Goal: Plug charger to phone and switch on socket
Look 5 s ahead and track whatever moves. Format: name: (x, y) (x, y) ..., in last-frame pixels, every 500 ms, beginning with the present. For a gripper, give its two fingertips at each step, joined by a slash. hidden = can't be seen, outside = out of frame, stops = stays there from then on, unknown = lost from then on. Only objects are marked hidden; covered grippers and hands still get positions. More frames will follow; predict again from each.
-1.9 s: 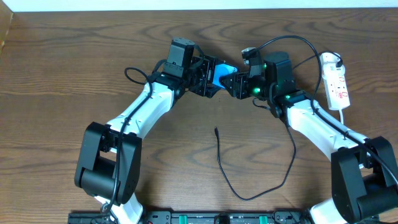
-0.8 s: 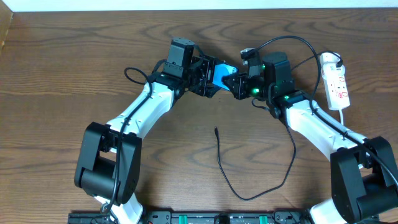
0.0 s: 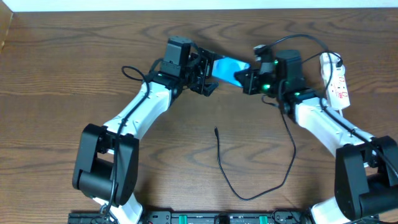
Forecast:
blue-screen Galaxy smartphone: (233, 72) (242, 59) (234, 43) (221, 44) (218, 44) (218, 46) (218, 47) (206, 43) (185, 57) (166, 70) (162, 73)
left gripper: (221, 57)/(216, 85) (214, 39)/(205, 64) (209, 27)/(201, 47) (206, 22)/(200, 42) (202, 21)/(197, 42) (200, 29)/(196, 41) (201, 29)/(197, 41) (190, 27)/(186, 39) (177, 32)/(173, 40) (167, 40)/(163, 45) (165, 43)/(162, 47)
right gripper: (234, 74)/(238, 80) (245, 62)/(248, 69) (241, 46)/(246, 55) (228, 47)/(234, 57) (225, 46)/(232, 57) (224, 49)/(232, 59) (225, 49)/(233, 62) (231, 41)/(230, 63) (231, 49)/(233, 64) (229, 59)/(237, 73) (208, 101)/(213, 109)

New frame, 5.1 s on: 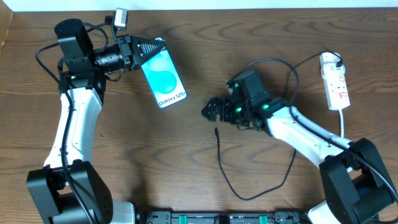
blue-screen Galaxy smartphone: (162, 73) (163, 72) (163, 70) (156, 67) (155, 66) (155, 66) (155, 65) (154, 63) (154, 60) (152, 53) (152, 48)
black charger cable: (290, 134) (290, 134) (290, 134) (290, 134) (290, 134) (290, 134) (287, 133) (281, 128) (275, 123) (272, 120) (270, 118)
left gripper: (165, 43)/(162, 47) (165, 41)/(161, 46) (164, 40)/(161, 44) (154, 37)/(151, 42) (153, 37)/(150, 42) (153, 37)/(150, 42) (153, 36)/(150, 41) (152, 33)/(149, 38) (151, 30)/(148, 35) (147, 23)/(144, 29) (145, 18)/(142, 24)
right gripper: (203, 111)/(207, 118) (204, 115)/(207, 127) (206, 120)/(207, 137) (198, 124)/(200, 142) (201, 130)/(204, 144) (207, 129)/(209, 138) (205, 123)/(207, 129) (194, 110)/(195, 114) (182, 96)/(183, 100) (180, 92)/(182, 96) (178, 87)/(180, 92)

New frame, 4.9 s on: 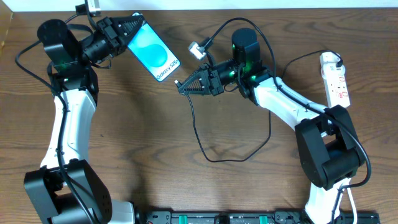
blue-screen Galaxy smartphone: (151, 48) (155, 49) (159, 50) (156, 49) (150, 49) (152, 51) (153, 52) (153, 50) (153, 49) (155, 50) (159, 50)
left gripper: (144, 18)/(141, 24) (149, 19)/(146, 25) (154, 20)/(151, 26) (150, 19)/(147, 24) (142, 19)/(140, 24) (145, 21)/(143, 26) (146, 21)/(144, 26) (145, 20)/(143, 25) (145, 19)/(142, 24) (147, 20)/(145, 26) (152, 19)/(150, 25)

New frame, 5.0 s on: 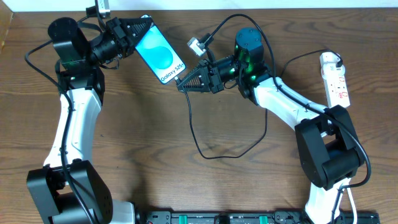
blue-screen Galaxy smartphone: (159, 50) (158, 50) (157, 49) (156, 49) (156, 49) (158, 50) (159, 51) (153, 52) (142, 53) stops
black charger cable: (266, 117) (266, 117) (266, 117) (266, 117) (266, 117) (265, 116) (265, 116) (265, 115) (269, 116) (282, 118) (285, 119)
left gripper: (152, 19)/(150, 25) (152, 19)/(150, 25) (152, 19)/(149, 25) (151, 19)/(149, 24) (151, 19)/(149, 24) (152, 20)/(150, 25) (154, 22)/(151, 27) (146, 23)/(144, 28) (134, 24)/(131, 29) stops
right gripper: (177, 86)/(179, 90) (176, 86)/(178, 90) (175, 86)/(176, 91) (175, 86)/(176, 90) (174, 86)/(175, 90) (178, 82)/(180, 87) (181, 79)/(183, 84) (181, 76)/(183, 81) (201, 78)/(203, 83) (246, 90)/(252, 96) (238, 96)/(264, 106)

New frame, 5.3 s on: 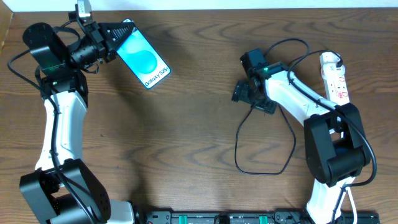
black charger cable: (286, 120) (286, 120) (283, 120) (280, 120) (274, 120) (269, 120) (265, 121) stops
right gripper: (234, 99)/(272, 113) (246, 106)/(251, 110) (222, 100)/(226, 104) (198, 95)/(200, 99) (185, 92)/(187, 97) (175, 91)/(177, 96) (169, 91)/(171, 96) stops

